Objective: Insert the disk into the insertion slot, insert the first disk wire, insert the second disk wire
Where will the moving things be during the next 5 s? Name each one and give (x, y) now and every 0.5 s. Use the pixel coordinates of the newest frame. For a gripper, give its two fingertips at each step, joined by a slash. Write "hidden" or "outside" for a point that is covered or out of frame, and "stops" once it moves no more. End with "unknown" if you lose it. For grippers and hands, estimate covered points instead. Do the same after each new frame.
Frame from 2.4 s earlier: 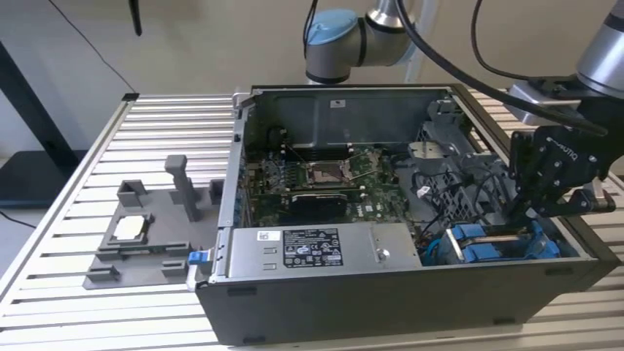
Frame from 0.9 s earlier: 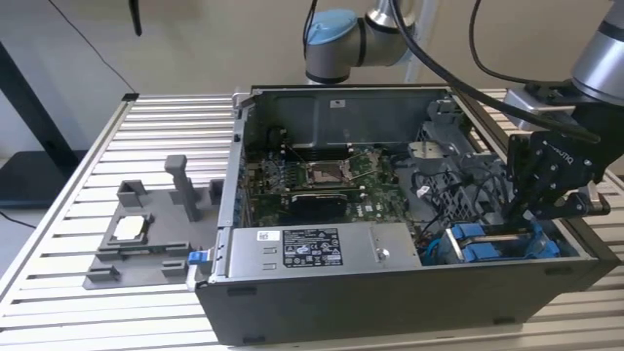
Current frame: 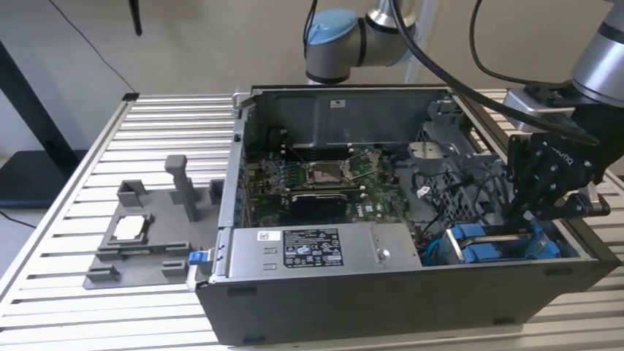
gripper: (508, 220)/(512, 225) (507, 220)/(512, 226) (509, 214)/(516, 224) (516, 204)/(524, 214) (520, 198)/(529, 208) (520, 194)/(529, 204) (516, 192)/(525, 202) (515, 190)/(523, 201) (512, 187)/(520, 197) (508, 182)/(516, 192) (509, 177)/(517, 187)

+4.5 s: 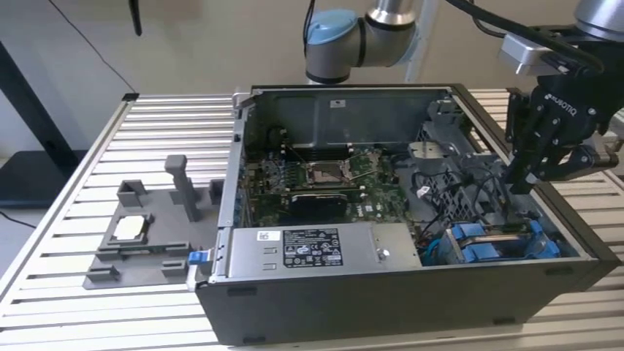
gripper: (508, 182)/(516, 192) (509, 177)/(517, 187) (509, 172)/(517, 181) (503, 169)/(510, 179) (492, 168)/(499, 177) (479, 167)/(485, 176) (465, 167)/(471, 176) (461, 168)/(468, 177) stops

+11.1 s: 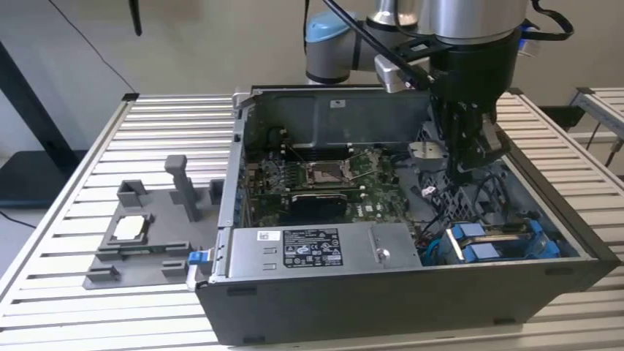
black disk wire with white tag: (433, 189) (433, 189) (434, 189) (434, 189) (437, 190) (440, 190) (443, 191) (447, 191) (449, 190) stops
gripper: (455, 176)/(458, 180) (456, 177)/(458, 180) (456, 178)/(458, 181) (458, 183)/(460, 186) (460, 188)/(462, 191) (467, 192)/(469, 195) (472, 194)/(475, 198) (479, 198)/(481, 201) (485, 202)/(487, 205) (491, 206)/(493, 210) (496, 208)/(499, 212)

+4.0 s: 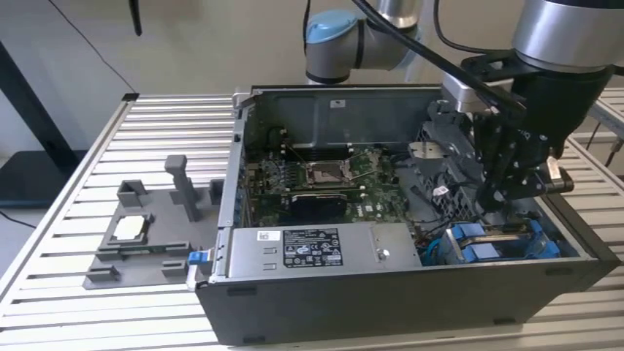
gripper: (485, 202)/(487, 205) (491, 206)/(493, 210) (496, 208)/(499, 212) (496, 207)/(498, 211) (495, 208)/(497, 212) (495, 209)/(497, 213) stops

